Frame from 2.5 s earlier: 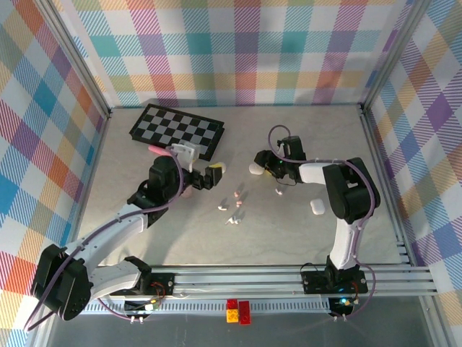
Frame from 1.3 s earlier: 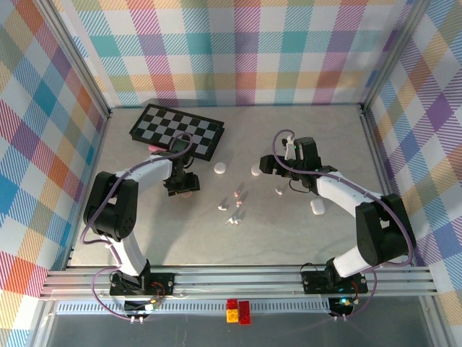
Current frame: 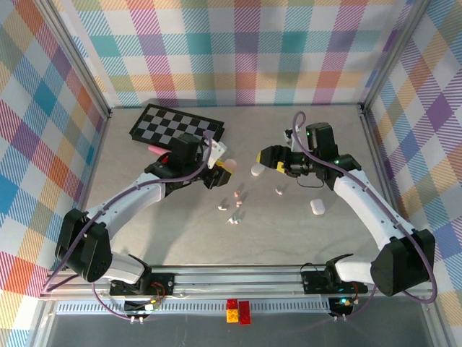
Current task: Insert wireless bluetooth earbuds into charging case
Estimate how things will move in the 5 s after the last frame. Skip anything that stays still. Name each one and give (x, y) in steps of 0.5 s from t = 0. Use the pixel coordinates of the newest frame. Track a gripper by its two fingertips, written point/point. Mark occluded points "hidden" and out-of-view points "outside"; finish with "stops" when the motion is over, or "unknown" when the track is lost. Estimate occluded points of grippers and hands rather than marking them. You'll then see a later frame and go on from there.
pink charging case: (229, 166) (239, 171) (243, 173) (242, 171) (250, 151) (253, 142) (252, 140) (252, 141) (252, 143) (250, 147) (248, 151)
robot's left gripper: (226, 167)/(231, 174) (242, 171)/(245, 181) (243, 172)/(246, 182) (242, 165)/(249, 187) (240, 144)/(252, 167) (250, 136)/(258, 155) (254, 138)/(259, 151) (254, 138)/(259, 151) (255, 139)/(259, 150) (256, 142)/(259, 152) (250, 149)/(253, 159)
robot's right gripper: (260, 156)/(274, 161) (255, 164)/(265, 168) (245, 170)/(253, 172) (247, 166)/(250, 168) (258, 145)/(258, 148) (260, 134)/(259, 137) (260, 133)/(258, 137) (259, 135)/(258, 138) (259, 136)/(258, 139) (262, 133)/(260, 142) (270, 135)/(275, 142)

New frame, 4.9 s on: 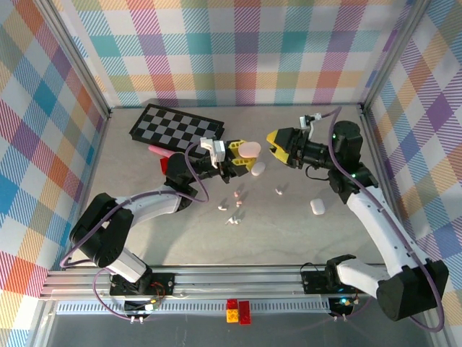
pink charging case: (249, 150) (244, 155) (240, 160) (236, 158) (233, 154) (230, 150) (218, 145) (211, 141) (207, 139) (204, 139) (179, 126)
robot's left gripper: (252, 146)/(255, 156) (242, 156)/(245, 166) (241, 160)/(243, 169) (242, 161)/(243, 171) (241, 160)/(243, 169) (233, 152)/(235, 161) (221, 147)/(224, 156) (212, 141)/(215, 149) (211, 140)/(214, 149) (207, 140)/(211, 148) (179, 127)/(185, 134)
robot's right gripper: (270, 134)/(273, 142) (242, 161)/(258, 149) (239, 160)/(257, 145) (241, 148)/(261, 134) (243, 146)/(264, 132) (262, 150)/(284, 141) (264, 171)/(282, 176) (239, 192)/(253, 198) (235, 196)/(244, 201) (232, 192)/(240, 194) (231, 196)/(240, 193)

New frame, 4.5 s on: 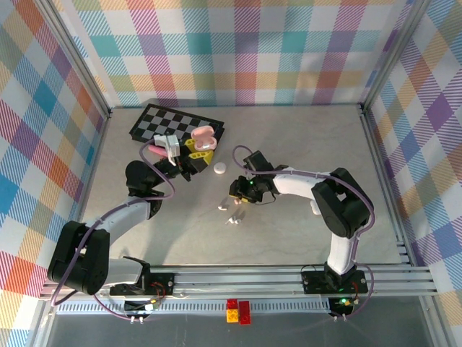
pink charging case: (204, 139) (179, 126) (166, 119) (165, 117) (165, 117) (166, 118) (168, 119) (189, 129) (211, 143) (226, 156) (233, 161)
robot's left gripper: (207, 140)/(211, 149) (180, 128)/(186, 134) (169, 120)/(175, 126) (168, 119)/(175, 125) (168, 119)/(175, 125) (169, 119)/(175, 125) (170, 120)/(176, 126) (192, 130)/(198, 137) (220, 149)/(223, 157) (233, 162)/(235, 170) (236, 165)/(238, 173)
robot's right gripper: (232, 192)/(240, 194) (231, 196)/(240, 193) (231, 198)/(239, 191) (232, 199)/(238, 193) (233, 199)/(238, 194) (235, 198)/(238, 195) (238, 198)/(241, 195) (245, 180)/(249, 179) (245, 162)/(249, 160) (241, 158)/(244, 157) (239, 156)/(243, 155)

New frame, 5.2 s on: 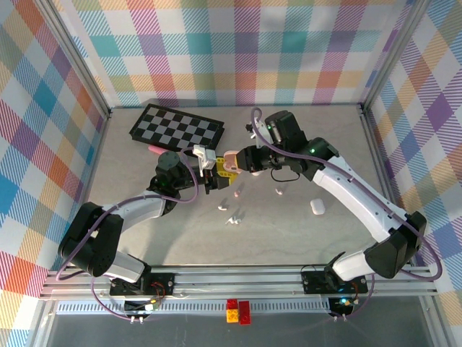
pink charging case: (234, 162) (233, 161) (232, 160) (229, 155) (222, 149) (214, 144) (210, 140) stops
pink earbud: hidden hidden hidden (234, 158) (227, 152) (220, 146) (216, 143) stops
robot's left gripper: (236, 165)/(238, 173) (235, 163)/(237, 172) (235, 162)/(237, 171) (230, 157)/(233, 165) (215, 145)/(219, 153) stops
robot's right gripper: (238, 156)/(242, 155) (239, 157)/(242, 156) (236, 155)/(244, 154) (258, 161)/(270, 162) (244, 181)/(256, 184) (228, 180)/(239, 182) (227, 182)/(238, 183) (230, 194)/(240, 194) (230, 188)/(240, 188) (230, 190)/(238, 190) (230, 193)/(236, 193)

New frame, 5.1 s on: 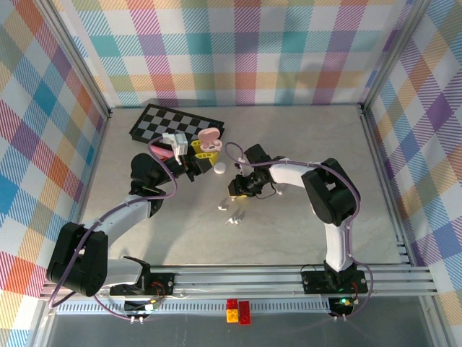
pink charging case: (210, 140) (210, 140) (210, 141) (210, 138) (221, 144) stops
pink earbud: (216, 143) (216, 143) (215, 143) (216, 140) (225, 146) hidden hidden hidden (228, 147) (227, 147) hidden
pink earbud: (233, 197) (232, 198) (238, 192) hidden hidden hidden hidden hidden (219, 150) (219, 150) hidden
robot's left gripper: (213, 143)/(217, 151) (213, 143)/(217, 151) (210, 142)/(215, 150) (213, 140)/(219, 147) (222, 147)/(228, 154) stops
robot's right gripper: (230, 193)/(236, 193) (231, 193)/(235, 193) (241, 180)/(245, 180) (242, 153)/(247, 152) (232, 137)/(236, 136) (224, 137)/(228, 135) (219, 140)/(224, 139) (216, 142)/(225, 139) (221, 127)/(234, 123) (216, 126)/(228, 122) (224, 135)/(241, 131)

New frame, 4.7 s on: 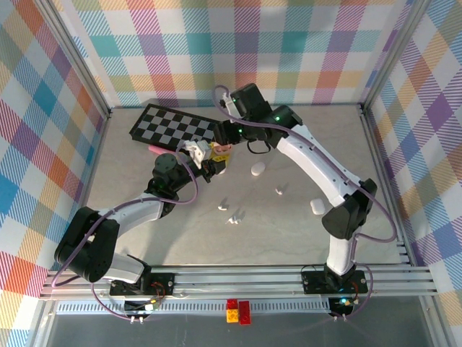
pink charging case: (222, 146) (223, 144) (230, 148) (236, 152) (257, 173) (256, 181) stops
robot's left gripper: (223, 146)/(229, 153) (223, 143)/(229, 150) (224, 140)/(229, 148) (220, 137)/(233, 157) (216, 155)/(232, 176) (210, 163)/(229, 177) (200, 158)/(224, 161) (209, 162)/(228, 163) (209, 167)/(229, 168) (213, 167)/(225, 168) (213, 172)/(223, 170)
robot's right gripper: (220, 130)/(232, 126) (228, 138)/(243, 139) (220, 137)/(225, 141) (230, 145)/(233, 147) (263, 170)/(267, 172) (256, 178)/(260, 180) (255, 171)/(268, 175) (267, 171)/(282, 174) (268, 175)/(283, 178) (267, 176)/(281, 179) (261, 175)/(276, 177)

